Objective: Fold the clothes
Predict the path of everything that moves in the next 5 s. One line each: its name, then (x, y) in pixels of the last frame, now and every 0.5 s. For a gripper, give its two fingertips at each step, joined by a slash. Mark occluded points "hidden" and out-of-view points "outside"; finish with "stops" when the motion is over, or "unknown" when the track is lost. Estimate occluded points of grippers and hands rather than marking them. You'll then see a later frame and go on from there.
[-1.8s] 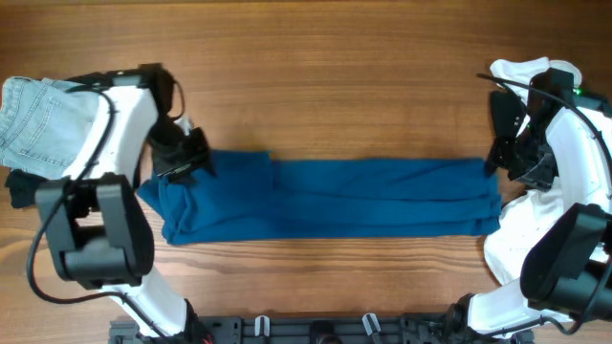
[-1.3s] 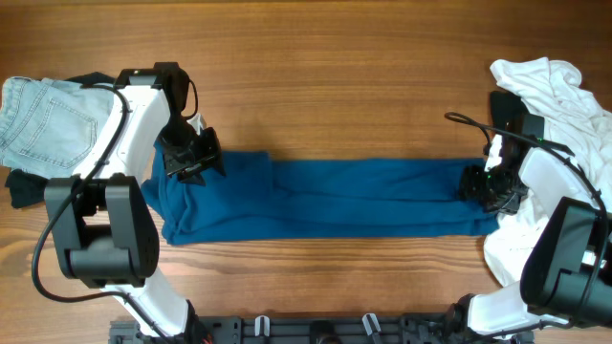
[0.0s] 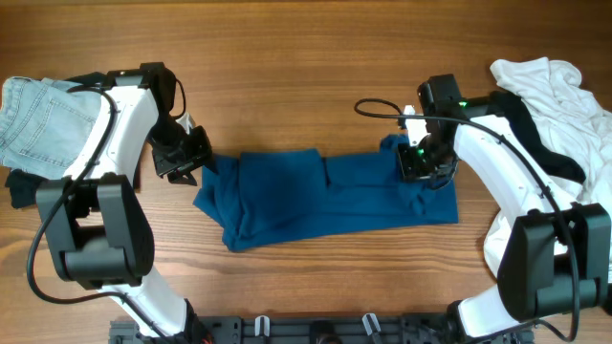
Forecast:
blue shirt: (320, 196) (320, 196) (279, 200) (284, 198) (284, 198) (284, 199) (286, 200) (292, 200) (300, 197) (309, 194) (307, 196)
robot's left gripper: (196, 181)/(214, 172) (195, 180)/(216, 170) (194, 179)/(216, 168) (194, 179)/(216, 168) (194, 179)/(216, 168) (191, 183)/(216, 171) (185, 196)/(212, 185) (155, 158)/(156, 157) (308, 166)/(311, 165) (323, 169)/(336, 169) (238, 117)/(256, 112)
robot's right gripper: (397, 177)/(411, 176) (429, 170)/(454, 175) (358, 201)/(375, 196) (405, 191)/(433, 192) (350, 214)/(361, 210) (325, 200)/(346, 187) (364, 168)/(399, 164) (416, 153)/(453, 158) (411, 161)/(448, 163) (410, 161)/(446, 164) (329, 166)/(352, 152)

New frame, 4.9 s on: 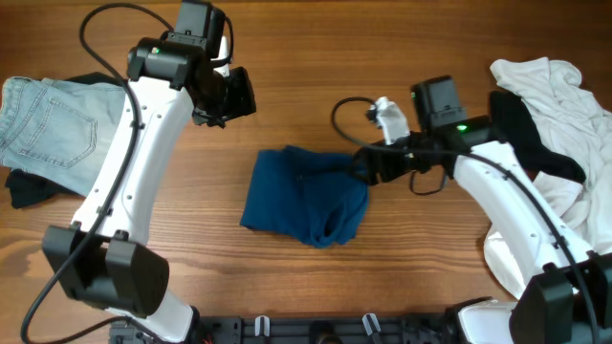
blue shirt: (306, 195) (309, 198) (307, 201) (311, 191) (319, 190) (325, 195) (232, 145) (139, 95) (83, 106) (67, 123) (65, 127)
robot's left gripper: (235, 113)/(254, 107) (245, 137)/(264, 132) (270, 132)/(290, 129) (255, 209)/(264, 208) (253, 150)/(293, 143) (311, 169)/(312, 169) (86, 61)/(89, 60) (37, 66)/(39, 65) (39, 86)/(41, 84) outside (55, 131)/(76, 96)
robot's right gripper: (349, 168)/(374, 158) (363, 213)/(387, 210) (338, 196)/(364, 193) (357, 168)/(386, 169) (385, 156)/(419, 159) (385, 161)/(420, 163) (385, 165)/(421, 167) (386, 168)/(422, 170) (387, 173)/(424, 175) stops

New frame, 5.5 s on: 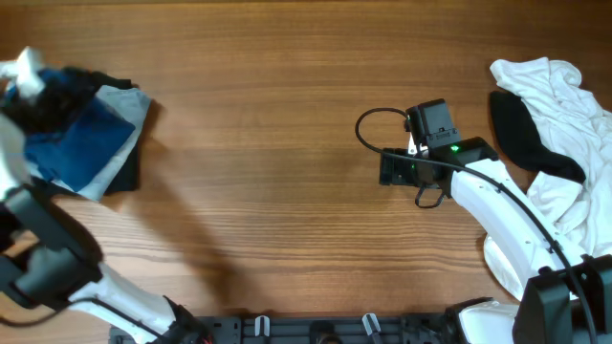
robot's left gripper: (86, 93)/(111, 72) (222, 117)/(263, 117) (185, 119)/(241, 123) (176, 187)/(232, 198) (176, 189)/(232, 200) (176, 189)/(232, 200) (176, 189)/(232, 200) (176, 189)/(232, 200) (176, 189)/(232, 200) (144, 204)/(198, 199) (158, 181)/(209, 184)
robot's right gripper: (383, 169)/(425, 171) (371, 142)/(414, 144) (399, 145)/(447, 151) (432, 192)/(479, 205) (433, 190)/(478, 207) (433, 189)/(482, 191) (420, 180)/(475, 166) (415, 184)/(467, 170) stops

